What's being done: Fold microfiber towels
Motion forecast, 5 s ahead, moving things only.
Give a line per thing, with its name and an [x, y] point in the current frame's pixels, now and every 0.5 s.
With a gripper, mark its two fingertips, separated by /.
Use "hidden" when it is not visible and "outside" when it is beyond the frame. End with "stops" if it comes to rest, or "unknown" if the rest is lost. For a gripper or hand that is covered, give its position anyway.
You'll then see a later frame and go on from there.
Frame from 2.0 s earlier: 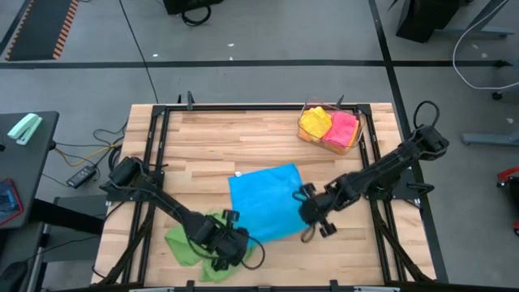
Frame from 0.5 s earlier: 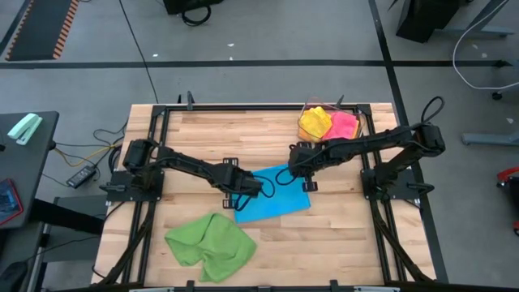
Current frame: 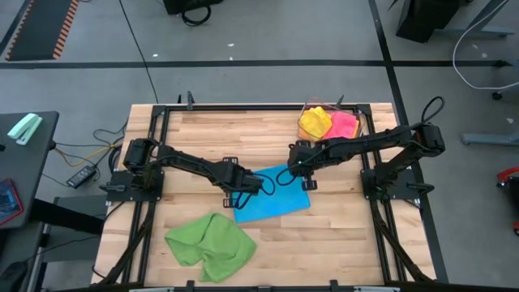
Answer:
robot's left gripper: [233, 182]/[233, 183] [233, 181]/[234, 185] [227, 176]/[229, 186] [241, 185]/[241, 192] [242, 179]/[241, 185] [244, 175]/[244, 180] [247, 174]/[247, 180] [251, 176]/[251, 181] [256, 182]/[255, 187] [241, 183]/[241, 187] [229, 183]/[229, 187]
robot's right gripper: [296, 170]/[295, 168] [296, 168]/[295, 158] [296, 166]/[295, 153] [288, 176]/[287, 162] [291, 190]/[290, 176] [293, 169]/[295, 157] [293, 169]/[295, 159] [295, 171]/[296, 161] [291, 172]/[292, 161] [294, 172]/[295, 161] [296, 173]/[297, 162]

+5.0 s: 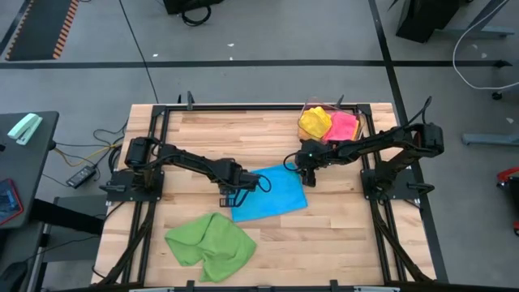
robot's left gripper: [229, 183]/[229, 187] [233, 184]/[233, 187] [239, 184]/[239, 187] [244, 184]/[244, 187] [269, 169]/[270, 177] [277, 156]/[278, 166] [280, 160]/[281, 170] [281, 161]/[281, 170] [280, 166]/[280, 167] [277, 167]/[277, 168] [276, 167]/[275, 169]
robot's right gripper: [296, 173]/[297, 162] [294, 174]/[295, 163] [291, 172]/[293, 162] [290, 166]/[290, 164] [284, 171]/[284, 171] [284, 165]/[284, 165] [283, 166]/[284, 166] [283, 168]/[283, 167] [283, 170]/[283, 168] [293, 179]/[295, 169] [298, 189]/[300, 178]

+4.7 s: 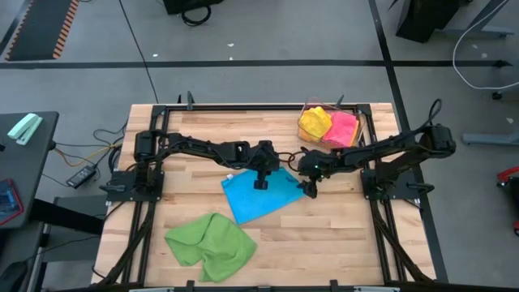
blue microfiber towel: [261, 194] [261, 194] [264, 192] [274, 189] [284, 185] [290, 183] [287, 186] [285, 189] stops
robot's left gripper: [276, 168]/[276, 169] [275, 167]/[275, 167] [273, 165]/[273, 166] [278, 165]/[278, 165] [292, 160]/[292, 160] [291, 152]/[291, 154] [282, 164]/[282, 166] [274, 177]/[274, 178] [267, 185]/[267, 185] [260, 188]/[259, 190] [263, 184]/[262, 188]
robot's right gripper: [297, 187]/[299, 175] [298, 191]/[301, 181] [300, 188]/[300, 187] [310, 184]/[310, 184] [326, 175]/[326, 175] [322, 166]/[322, 165] [309, 184]/[309, 183] [300, 198]/[300, 198] [299, 209]/[299, 209] [299, 212]/[300, 209] [301, 216]/[301, 207]

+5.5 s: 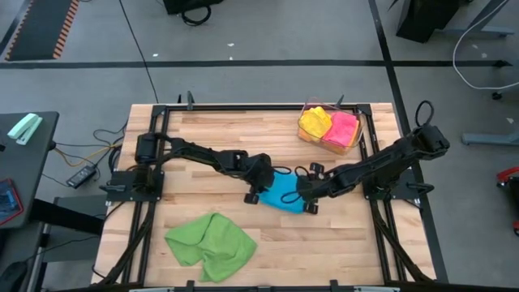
blue microfiber towel: [283, 192] [282, 192] [281, 192] [281, 192] [281, 192] [290, 205] [302, 221] [310, 234] [309, 236] [308, 234] [307, 231]
robot's left gripper: [269, 187]/[268, 191] [266, 188]/[265, 191] [265, 188]/[264, 191] [264, 188]/[263, 190] [262, 189]/[262, 191] [262, 206]/[262, 208] [260, 223]/[260, 225] stops
robot's right gripper: [300, 193]/[302, 185] [294, 189]/[295, 181] [298, 189]/[300, 182] [303, 204]/[299, 194] [309, 197]/[303, 189] [302, 199]/[298, 195] [310, 221]/[309, 221] [325, 240]/[325, 240] [315, 237]/[315, 236] [309, 229]/[309, 228] [310, 222]/[305, 215]

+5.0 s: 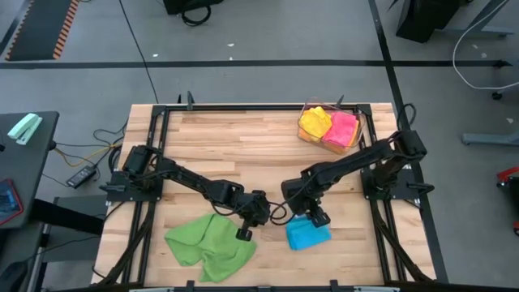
blue microfiber towel: [307, 231] [307, 231] [311, 230] [311, 230] [311, 230] [311, 230] [311, 230] [310, 228] [307, 223] [302, 201] [303, 182]
robot's left gripper: [264, 224]/[264, 225] [263, 225]/[262, 226] [263, 225]/[263, 226] [264, 226]/[264, 226] [274, 225]/[273, 226] stops
robot's right gripper: [310, 222]/[305, 215] [306, 241]/[300, 235] [311, 232]/[308, 226] [317, 232]/[313, 226] [321, 223]/[319, 216] [315, 223]/[314, 213] [308, 226]/[305, 212] [308, 225]/[306, 219] [307, 218]/[307, 218] [305, 200]/[305, 199] [305, 181]/[305, 180]

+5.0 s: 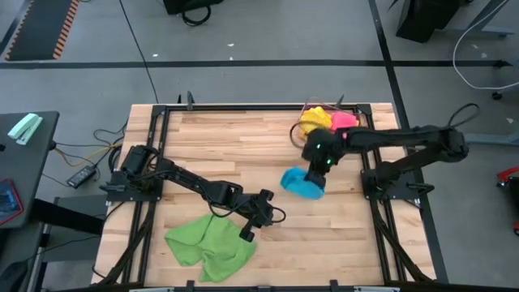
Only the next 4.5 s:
blue microfiber towel: [303, 182] [313, 146] [329, 122] [341, 118] [344, 119] [341, 121] [340, 115] [334, 116] [334, 121] [341, 125]
robot's right gripper: [305, 181]/[305, 180] [315, 144]/[316, 143] [331, 120]/[331, 120] [344, 116]/[345, 117] [348, 117]/[349, 118] [341, 121]/[341, 121] [342, 113]/[342, 113] [337, 117]/[337, 117] [334, 124]/[334, 124] [345, 125]/[346, 126]

